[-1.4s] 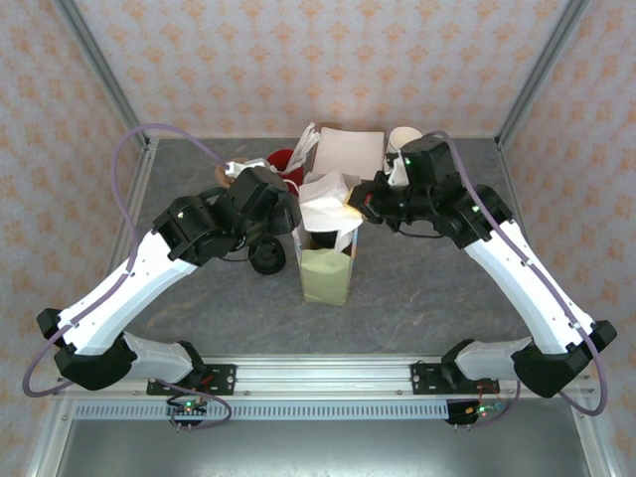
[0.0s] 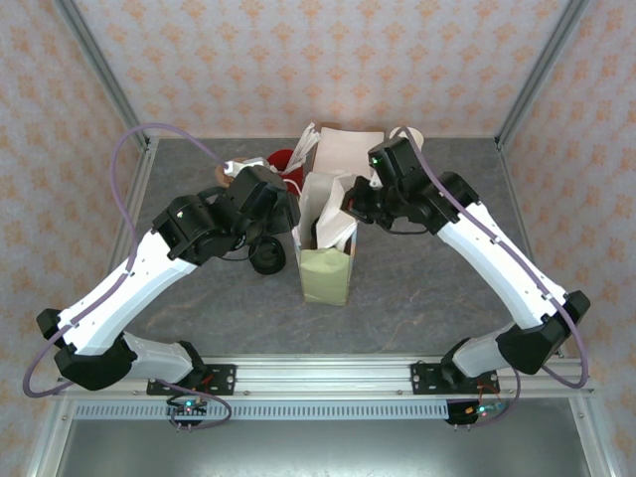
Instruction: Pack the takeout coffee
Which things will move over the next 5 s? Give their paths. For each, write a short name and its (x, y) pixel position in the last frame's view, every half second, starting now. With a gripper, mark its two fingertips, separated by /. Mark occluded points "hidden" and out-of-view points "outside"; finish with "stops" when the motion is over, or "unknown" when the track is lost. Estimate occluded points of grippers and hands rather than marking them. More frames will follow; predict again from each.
white paper napkin: (335, 216) (330, 223) (332, 227) stops
robot's left gripper: (264, 211)/(290, 206) (264, 212)/(291, 207) (262, 210)/(289, 204) (258, 176)/(289, 168) (200, 145)/(251, 138) (149, 167)/(200, 161) (141, 216)/(185, 205) (150, 262)/(188, 247) (156, 257)/(193, 243) (171, 239)/(207, 232) (187, 223)/(222, 221)
robot's right gripper: (345, 207)/(345, 207) (332, 216)/(339, 219) (324, 192)/(338, 197) (327, 153)/(345, 157) (417, 130)/(452, 138) (468, 162)/(511, 181) (464, 204)/(501, 221) (454, 223)/(489, 237) (440, 218)/(474, 230) (433, 214)/(466, 223) (432, 216)/(465, 225)

